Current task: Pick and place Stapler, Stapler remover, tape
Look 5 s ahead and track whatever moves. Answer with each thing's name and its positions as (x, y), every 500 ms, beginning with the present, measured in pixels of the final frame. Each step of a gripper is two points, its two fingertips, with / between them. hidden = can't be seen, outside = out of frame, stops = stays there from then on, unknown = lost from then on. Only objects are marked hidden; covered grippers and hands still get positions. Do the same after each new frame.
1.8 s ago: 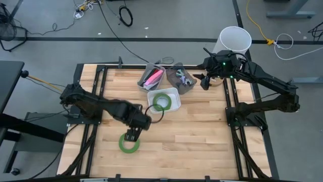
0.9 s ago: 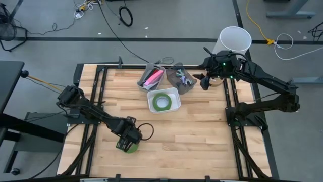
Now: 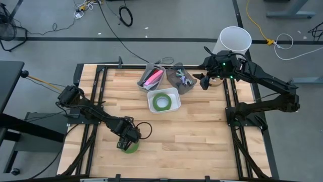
green tape roll: (129, 143) (128, 144) (133, 136) (144, 121) (156, 106) (161, 101) stops
robot's left gripper: (130, 133)/(128, 138) (130, 134)/(129, 137) (134, 132)/(133, 135) (147, 115)/(147, 118) (155, 97)/(155, 100) (160, 91)/(161, 94) (160, 89)/(160, 92) (161, 89)/(162, 92) (160, 87)/(162, 94) (165, 89)/(166, 95) (168, 89)/(169, 93)

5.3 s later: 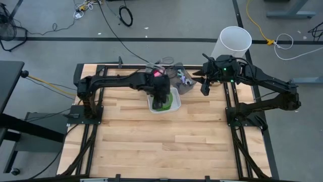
robot's left gripper: (163, 93)/(164, 99) (161, 100)/(160, 108) (160, 103)/(158, 109) (159, 104)/(158, 108) (159, 104)/(158, 108) (160, 100)/(158, 106) (160, 97)/(159, 103) (165, 93)/(165, 97) (170, 87)/(170, 87) stops
robot's right gripper: (191, 78)/(193, 74) (192, 79)/(193, 75) (192, 79)/(193, 75) (192, 79)/(193, 75) (192, 79)/(193, 75) (192, 79)/(193, 75) (194, 77)/(195, 73) (199, 83)/(199, 83) (198, 95)/(198, 95) (199, 104)/(199, 104) (199, 110)/(199, 110)

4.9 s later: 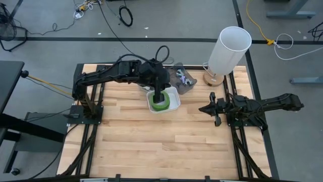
robot's left gripper: (170, 85)/(170, 86) (170, 85)/(170, 86) (170, 85)/(170, 86) (170, 85)/(170, 86) (170, 85)/(170, 86) (170, 85)/(170, 86) (170, 85)/(170, 86) (176, 88)/(176, 88) (178, 95)/(178, 95) (176, 103)/(176, 103) (166, 105)/(166, 105)
robot's right gripper: (199, 109)/(199, 109) (200, 108)/(200, 108) (202, 108)/(202, 108) (203, 106)/(203, 106) (204, 106)/(204, 106) (203, 110)/(203, 110) (203, 111)/(203, 110) (203, 102)/(203, 101) stops

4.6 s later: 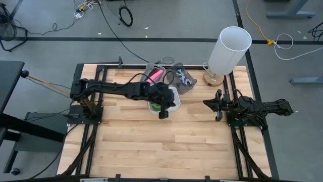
robot's left gripper: (175, 105)/(175, 105) (164, 105)/(164, 105) (150, 107)/(150, 107) (140, 108)/(140, 108) (134, 107)/(134, 107) (131, 104)/(131, 105) (130, 105)/(130, 105) (129, 103)/(129, 103) (127, 106)/(127, 106) (127, 107)/(127, 107) (127, 110)/(127, 110)

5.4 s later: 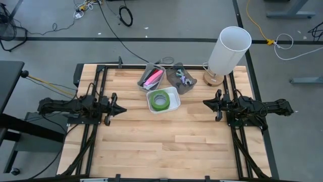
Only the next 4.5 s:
robot's right gripper: (203, 102)/(203, 102) (203, 102)/(203, 102) (203, 102)/(203, 102) (203, 109)/(203, 108) (203, 107)/(203, 106) stops

